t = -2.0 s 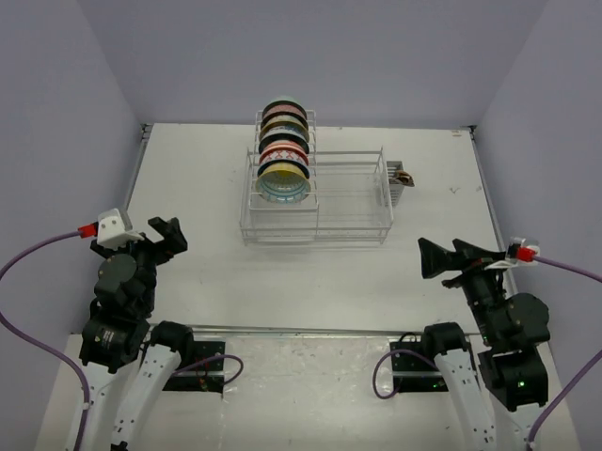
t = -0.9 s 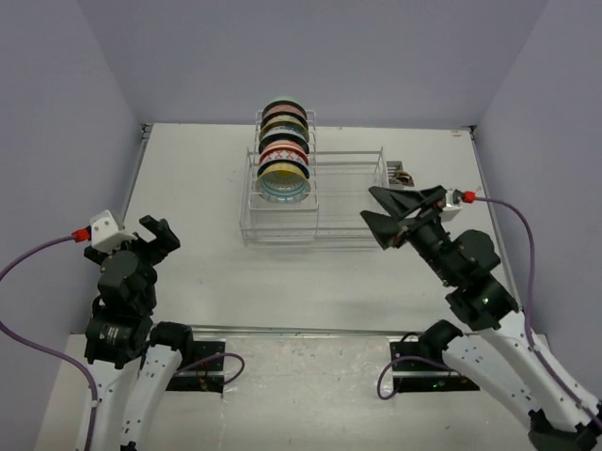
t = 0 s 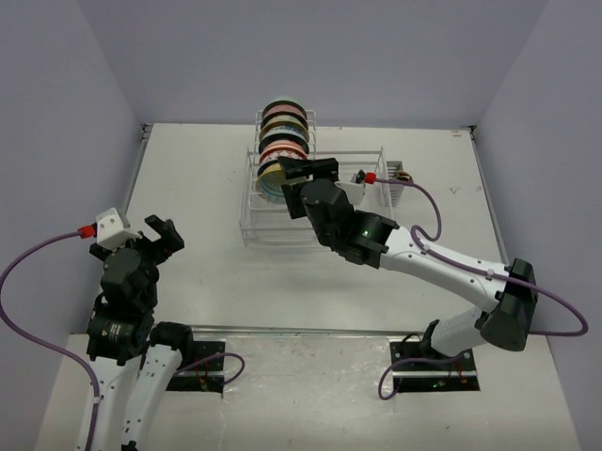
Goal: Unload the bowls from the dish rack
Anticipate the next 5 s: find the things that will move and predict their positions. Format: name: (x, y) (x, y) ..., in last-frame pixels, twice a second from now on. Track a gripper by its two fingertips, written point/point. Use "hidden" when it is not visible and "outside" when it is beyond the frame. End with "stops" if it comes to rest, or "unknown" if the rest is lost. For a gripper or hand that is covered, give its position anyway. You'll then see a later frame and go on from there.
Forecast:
yellow patterned bowl: (283, 183) (283, 183) (282, 181) (284, 178) (290, 173) (325, 183) hidden (374, 290) (371, 290) stops
robot's left gripper: (134, 237)/(169, 220) (137, 236)/(172, 221) (139, 235)/(174, 220) (139, 235)/(174, 220) (141, 234)/(176, 219) (142, 233)/(177, 219) (142, 233)/(177, 219) (142, 233)/(177, 219) (148, 232)/(183, 219) (186, 209)/(219, 207) (255, 178)/(294, 192)
robot's right gripper: (282, 158)/(285, 184) (282, 164)/(282, 169) (283, 168)/(283, 170) (284, 167)/(284, 169) (287, 162)/(287, 163) (324, 195)/(324, 195) (357, 277)/(358, 276) (359, 300)/(360, 300) (347, 306)/(364, 294) (329, 268)/(359, 259) (362, 240)/(388, 238)

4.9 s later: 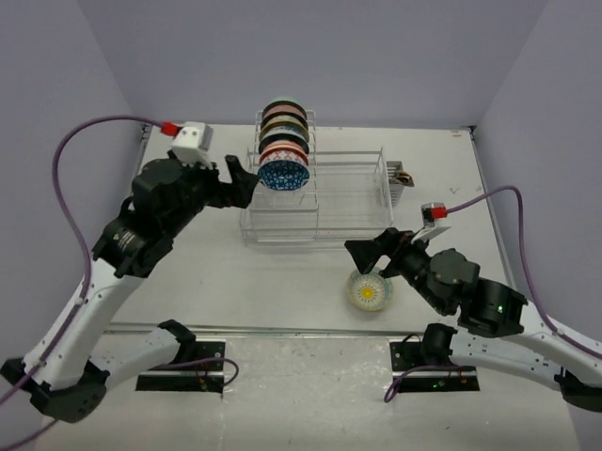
dark blue geometric bowl: (283, 171) (283, 171) hidden (285, 173) (286, 170) (285, 173) (297, 186) (311, 209) (320, 220) (354, 235) (373, 254)
robot's left gripper: (221, 172)/(257, 178) (249, 172)/(284, 189) (254, 157)/(282, 174) (265, 161)/(273, 166) (262, 161)/(263, 161) (260, 160)/(260, 160) (270, 171)/(271, 171) (295, 197)/(295, 197) (293, 205)/(294, 205) (253, 187)/(289, 200) (200, 195)/(235, 203)
robot's right gripper: (348, 241)/(375, 238) (387, 245)/(410, 243) (387, 250)/(411, 248) (386, 251)/(410, 249) (384, 251)/(409, 249) (383, 250)/(409, 249) (372, 244)/(401, 241) (326, 206)/(357, 201) (339, 209)/(340, 209) (363, 223)/(364, 223) (392, 262)/(393, 262)

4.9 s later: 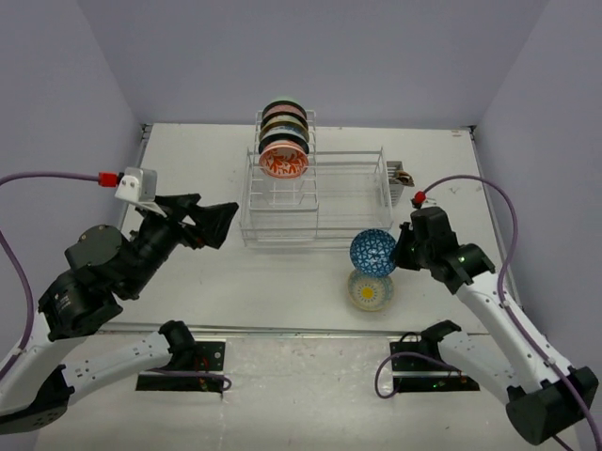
dark blue geometric bowl: (373, 253) (372, 261) (370, 270) (366, 279) (360, 277) stops
robot's left gripper: (202, 194)/(237, 203) (204, 205)/(241, 211) (209, 206)/(246, 214) (214, 209)/(251, 218) (218, 210)/(255, 219) (221, 210)/(258, 219) (221, 210)/(258, 219) (221, 210)/(259, 219) (223, 209)/(261, 217) (232, 188)/(272, 197) (249, 155)/(285, 172)
robot's right gripper: (392, 256)/(393, 256) (388, 267)/(388, 268) (387, 276)/(388, 276) (384, 287)/(385, 287) (373, 281)/(374, 282) (378, 282)/(379, 282) (377, 283)/(380, 284) (375, 277)/(383, 280) (383, 279)/(383, 279) (383, 276)/(388, 278) (388, 258)/(402, 262)

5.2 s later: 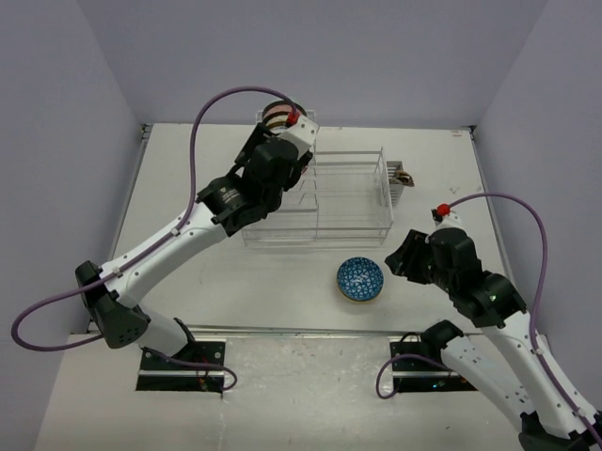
orange floral bowl: (283, 160) (283, 160) (283, 160) (284, 159) (280, 163) (282, 164) (283, 166) (285, 170) (288, 173) (289, 176) (288, 185)
robot's left gripper: (254, 146)/(282, 161) (268, 147)/(277, 153) (266, 144)/(267, 145) (265, 149)/(265, 149) (262, 149)/(262, 149) (263, 154)/(263, 154) stops
robot's right gripper: (387, 259)/(402, 263) (386, 261)/(401, 263) (385, 262)/(400, 263) (384, 262)/(398, 263) (382, 261)/(396, 262) (375, 258)/(389, 259) (363, 252)/(375, 251) (354, 231)/(366, 230) (335, 197)/(350, 197) (310, 178)/(325, 179) (310, 184)/(310, 184)

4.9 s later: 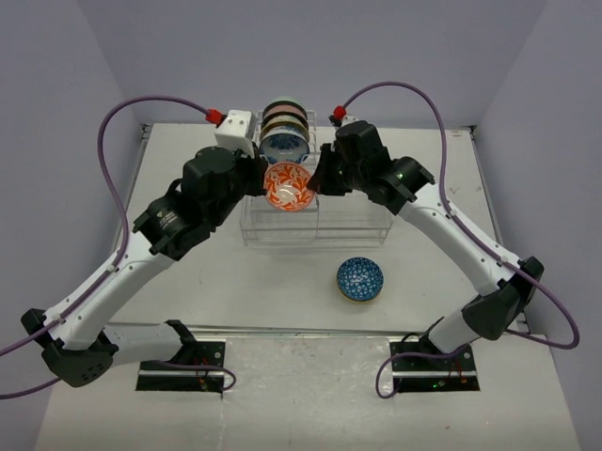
orange floral bowl: (289, 186) (287, 181) (314, 207) (363, 269) (363, 267) (361, 273) stops
robot's left gripper: (267, 162)/(267, 162) (248, 159)/(257, 159) (189, 177)/(231, 176) (185, 214)/(225, 215) (195, 227)/(233, 230) (196, 227)/(234, 231) (200, 227)/(237, 231) (203, 227)/(240, 231) (215, 201)/(253, 204) (242, 138)/(282, 151) (271, 133)/(291, 149)
robot's right gripper: (311, 184)/(312, 184) (310, 178)/(310, 178) (334, 200)/(335, 200) (385, 267)/(385, 267) (384, 268)/(385, 268) (383, 275)/(384, 275) (381, 272)/(384, 273) (382, 275)/(382, 275) (381, 273)/(382, 273) (397, 248)/(409, 251) (402, 256)/(417, 258)

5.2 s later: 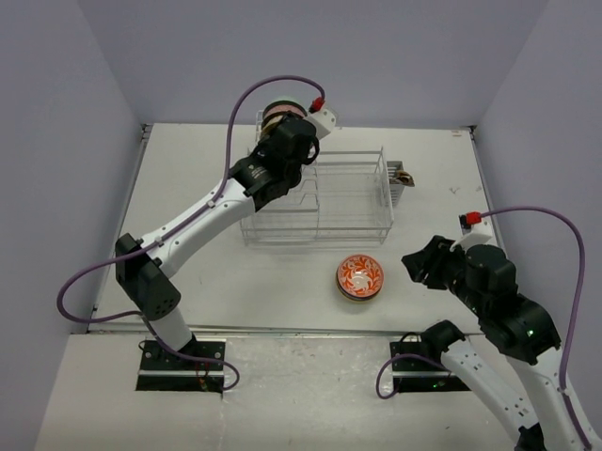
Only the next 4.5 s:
blue and white floral bowl: hidden hidden hidden (286, 146) (284, 149) (283, 153) (282, 155) (288, 163) (300, 177) (304, 183)
robot's left gripper: (274, 132)/(285, 141) (273, 128)/(276, 130) (270, 127)/(272, 128) (267, 133)/(268, 133) (270, 133)/(270, 133) (265, 143)/(265, 143) (259, 148)/(259, 148) (263, 153)/(263, 153) (276, 166)/(276, 166) (276, 167)/(276, 167)
robot's right gripper: (405, 257)/(419, 259) (404, 258)/(419, 259) (403, 259)/(418, 260) (403, 259)/(418, 260) (404, 257)/(418, 258) (391, 253)/(404, 253) (363, 229)/(379, 228) (335, 173)/(355, 173) (322, 166)/(334, 165) (323, 173)/(324, 173)

